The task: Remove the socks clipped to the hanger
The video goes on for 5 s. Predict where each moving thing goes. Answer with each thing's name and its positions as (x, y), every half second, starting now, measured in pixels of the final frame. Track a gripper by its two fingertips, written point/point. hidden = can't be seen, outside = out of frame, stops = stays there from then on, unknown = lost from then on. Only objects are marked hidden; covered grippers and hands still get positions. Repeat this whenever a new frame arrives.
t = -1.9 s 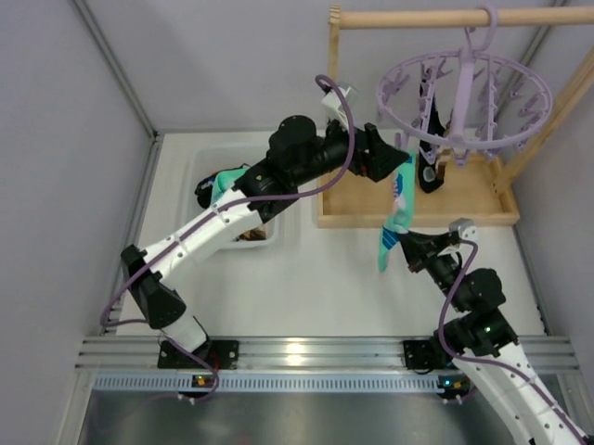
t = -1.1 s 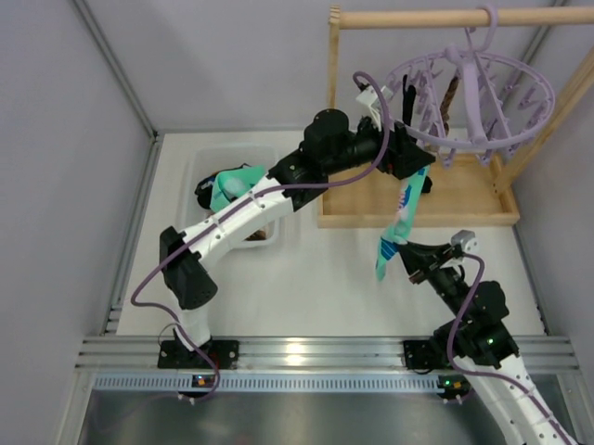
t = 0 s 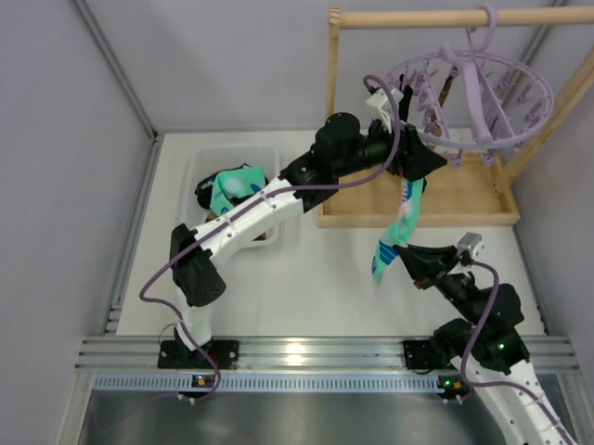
mint green patterned sock: (398, 229) (406, 227) (408, 228) (421, 227) (428, 223) (421, 224) (418, 226) (410, 235) (393, 276) (400, 252) (361, 230)
black sock with blue marks: (412, 135) (412, 135) (410, 134) (410, 136) (408, 136) (408, 135) (407, 132) (407, 132) (406, 136) (400, 139) (400, 139)
brown striped sock: (438, 113) (444, 119) (439, 113) (441, 114) (437, 112) (437, 111) (436, 108) (436, 108) (437, 112) (429, 128) (432, 126)
robot's left gripper: (421, 147)/(445, 160) (430, 148)/(449, 157) (428, 143)/(453, 155) (425, 147)/(450, 157) (422, 146)/(448, 151) (419, 142)/(444, 147) (432, 145)/(441, 148) (434, 141)/(440, 144) (428, 143)/(441, 148) (373, 174)/(404, 186) (240, 186)/(276, 182)
robot's right gripper: (396, 242)/(397, 242) (401, 244)/(402, 243) (401, 248)/(402, 247) (423, 245)/(424, 244) (429, 246)/(430, 245) (418, 250)/(419, 250) (416, 252)/(417, 251) (411, 258)/(412, 257) (399, 273)/(399, 272) (404, 245)/(405, 244) (363, 221)/(364, 220)

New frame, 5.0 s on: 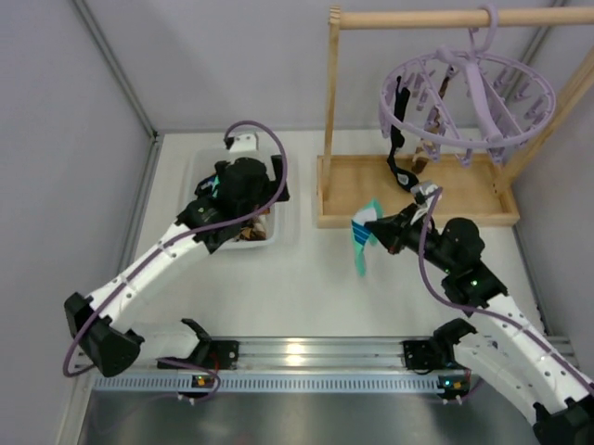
mint green patterned sock: (365, 232) (290, 203) (256, 215) (241, 220) stops
black sock with blue marks: (400, 139) (400, 139) (400, 139) (401, 138) (401, 138) (401, 138) (401, 138) (402, 135) (405, 130) (408, 127) (408, 125)
brown striped sock: (432, 126) (432, 126) (432, 126) (432, 126) (432, 126) (432, 126) (432, 126) (435, 125) (441, 123) (453, 124) (459, 121)
robot's left gripper: (248, 184)/(283, 180) (171, 203)/(211, 195) (139, 216)/(180, 201) (153, 221)/(192, 208) (170, 221)/(209, 212) (223, 219)/(257, 219) (236, 220)/(268, 224) (237, 224)/(268, 230) (238, 226)/(269, 234) stops
robot's right gripper: (366, 222)/(367, 221) (287, 195)/(287, 195) (221, 192)/(222, 192) (223, 215)/(228, 210) (231, 197)/(250, 179) (332, 228)/(357, 215) (376, 208)/(400, 209) (370, 162)/(394, 162) (378, 153)/(401, 154) (382, 170)/(404, 173) (390, 151)/(396, 151)

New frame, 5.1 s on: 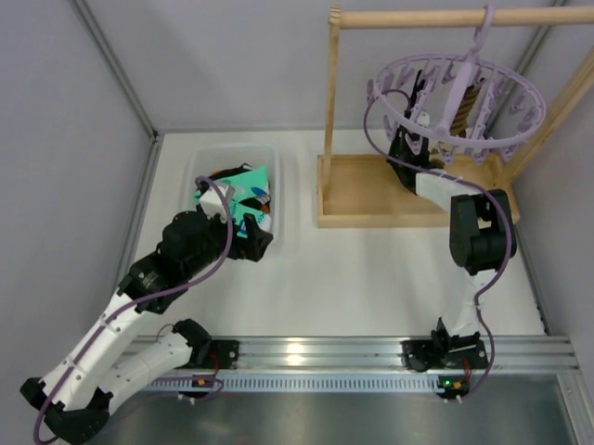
black sock with blue marks: (408, 125) (405, 135) (393, 150) (380, 168) (383, 195) (389, 207) (396, 218) (402, 225) (407, 228) stops
brown striped sock: (459, 121) (457, 131) (433, 129) (406, 123) (384, 134) (374, 132) (377, 145) (375, 155) (377, 159) (374, 158) (381, 161)
purple round clip hanger: (458, 102) (465, 108) (464, 104) (463, 101) (469, 100) (469, 102) (468, 102) (468, 102) stops
robot's left gripper: (240, 228)/(271, 236) (242, 229)/(273, 237) (243, 229)/(273, 237) (244, 230)/(274, 237) (256, 229)/(284, 238) (283, 218)/(306, 230) (339, 162)/(359, 178) (388, 138)/(407, 149) (410, 141)/(428, 150) (421, 144)/(437, 151) (429, 144)/(437, 147)
robot's right gripper: (391, 151)/(396, 152) (390, 165)/(391, 165) (383, 170)/(383, 169) (369, 189)/(370, 189) (377, 213)/(378, 213) (386, 228)/(387, 228) (392, 241)/(392, 241) (401, 246)/(401, 246) (405, 248)/(406, 247) stops

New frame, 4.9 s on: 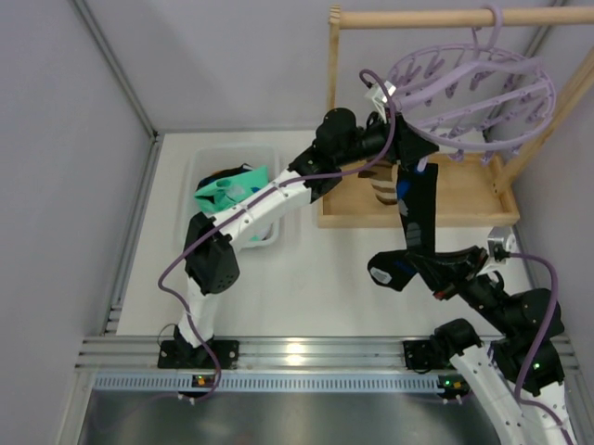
black sock with blue marks: (411, 229) (410, 242) (408, 276) (406, 266) (401, 254) (330, 214) (238, 164) (233, 185) (237, 183) stops
robot's left gripper: (429, 143)/(437, 146) (432, 146)/(436, 148) (431, 144)/(436, 146) (416, 169)/(430, 173) (352, 178)/(380, 186) (201, 183)/(237, 171) (155, 204)/(194, 191) (165, 217)/(204, 207) (163, 219)/(202, 208) (240, 215)/(268, 217) (299, 201)/(320, 210)
robot's right gripper: (408, 252)/(409, 251) (411, 252)/(411, 252) (407, 267)/(408, 266) (412, 255)/(413, 254) (401, 243)/(401, 242) (318, 206)/(318, 205) (226, 150)/(226, 149) (226, 200)/(230, 197) (219, 183)/(238, 168) (299, 224)/(319, 198) (400, 233)/(431, 212)

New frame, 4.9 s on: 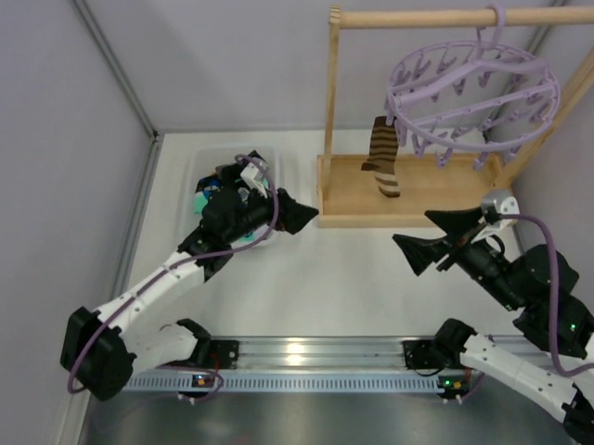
brown striped sock: (382, 157) (380, 155) (380, 154) (380, 153) (378, 154) (384, 165) (405, 188) (426, 208) (432, 214) stops
robot's left gripper: (296, 202)/(317, 211) (350, 167)/(373, 183) (357, 155)/(383, 172) (360, 147)/(384, 165) (374, 153)/(383, 160) (385, 177)/(385, 177) (397, 213)/(397, 213) (425, 229)/(425, 229) (421, 226)/(421, 226) stops
robot's right gripper: (395, 233)/(425, 211) (442, 238)/(476, 224) (448, 245)/(482, 232) (439, 248)/(473, 230) (429, 251)/(463, 229) (442, 239)/(477, 224) (439, 203)/(479, 199) (452, 172)/(498, 172) (419, 156)/(457, 155) (423, 159)/(456, 158) (438, 164)/(464, 164)

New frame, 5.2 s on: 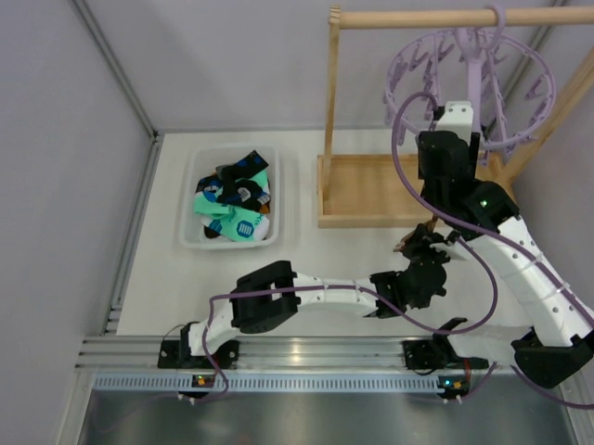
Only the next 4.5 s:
brown striped sock: (432, 213) (414, 229) (390, 243) (296, 192) (228, 198) (226, 209) (226, 204) (224, 198) stops
robot's left gripper: (421, 226)/(421, 226) (421, 226)/(421, 226) (391, 243)/(391, 243) (303, 186)/(303, 186) (223, 171)/(223, 171) (232, 202)/(232, 202) (211, 188)/(238, 181) (178, 182)/(215, 172) (176, 216)/(213, 215) (182, 228)/(217, 223)
robot's right gripper: (438, 156)/(463, 157) (447, 150)/(454, 150) (428, 151)/(458, 152) (426, 165)/(471, 168) (416, 172)/(460, 173) (400, 183)/(441, 180) (399, 184)/(439, 181) (413, 192)/(455, 192) (439, 212)/(483, 213) (446, 227)/(490, 227)

